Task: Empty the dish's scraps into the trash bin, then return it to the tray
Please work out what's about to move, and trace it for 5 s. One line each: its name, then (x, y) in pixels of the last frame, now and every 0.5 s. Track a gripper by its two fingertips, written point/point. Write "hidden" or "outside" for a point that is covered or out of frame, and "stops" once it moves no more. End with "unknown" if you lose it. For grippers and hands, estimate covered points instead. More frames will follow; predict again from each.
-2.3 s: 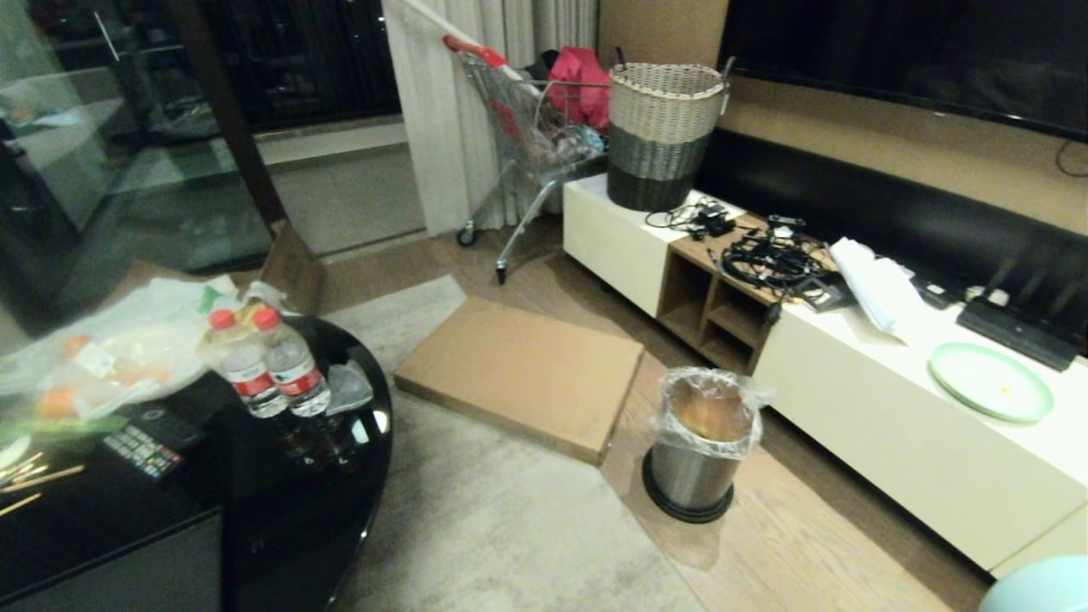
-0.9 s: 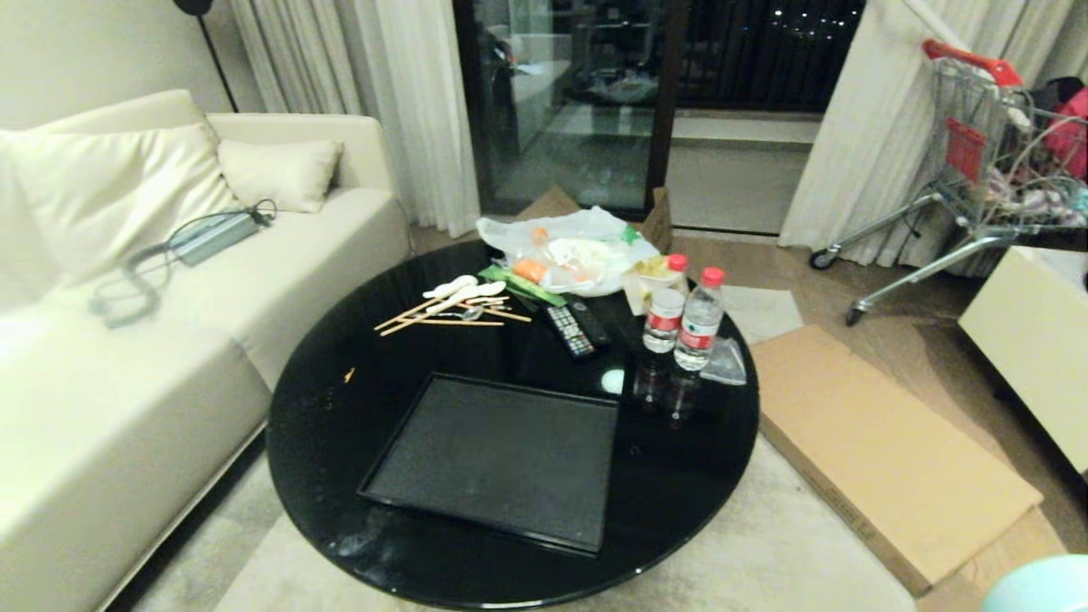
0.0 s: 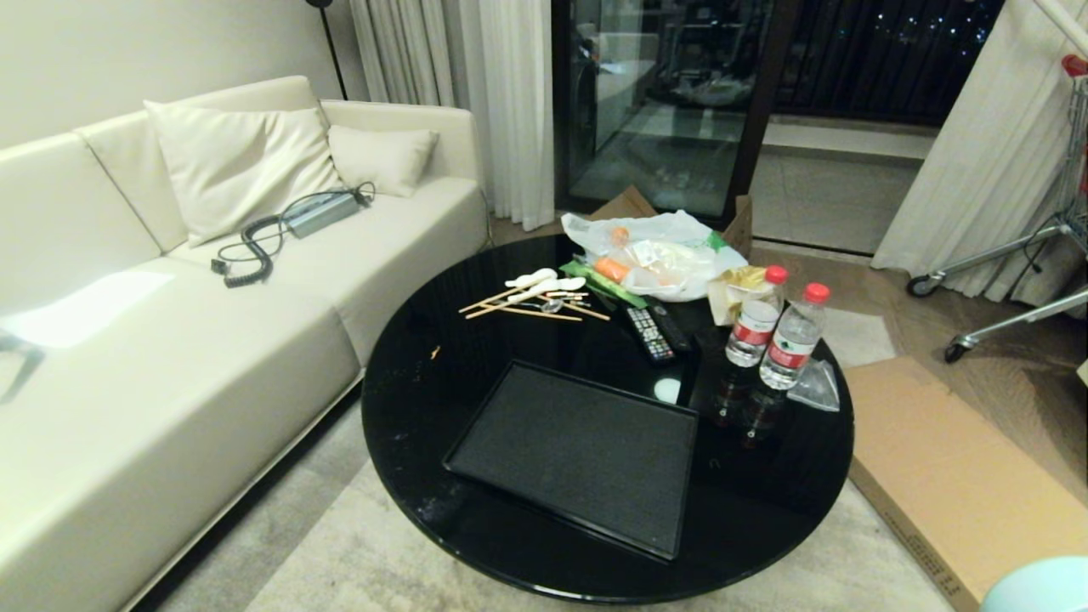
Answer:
light blue bowl: (1040, 593) (1050, 593) (1009, 556) (835, 472) (688, 431) (633, 455) (612, 466) (604, 467) stops
robot's right gripper: outside outside (1066, 524)/(1068, 522) (867, 425)/(868, 424) (708, 423)/(710, 423) (662, 455)/(663, 455) (646, 466)/(647, 466) (638, 465)/(639, 465) (623, 457)/(656, 461) (613, 389)/(666, 397) (661, 358)/(699, 352)

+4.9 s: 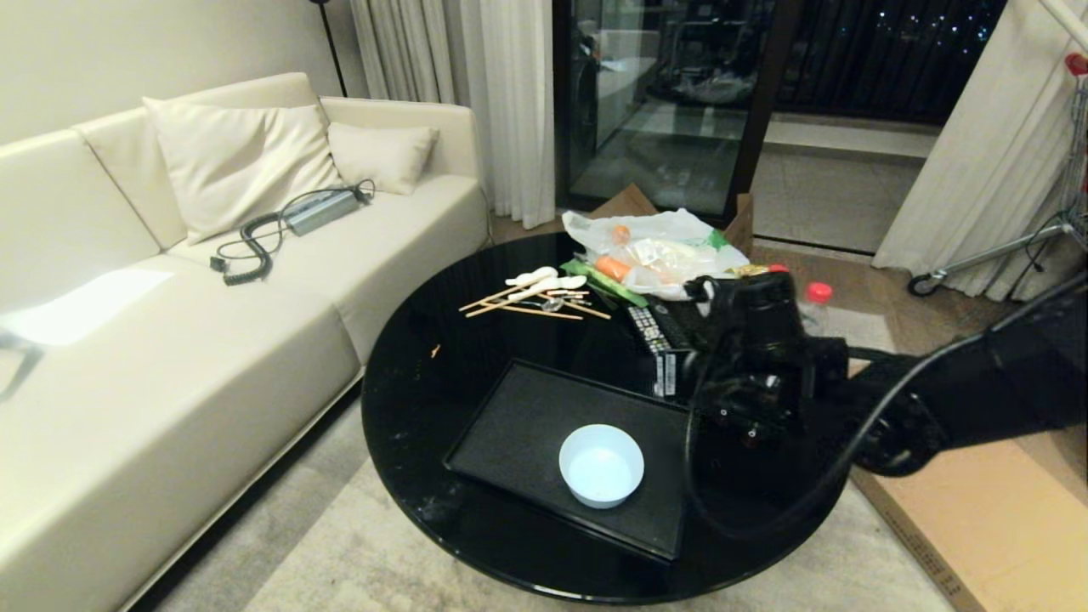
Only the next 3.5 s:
robot's right gripper: (643, 362)/(689, 359) (731, 315)/(733, 314) (876, 296)/(878, 296) (1067, 366)/(1071, 366) outside outside outside outside

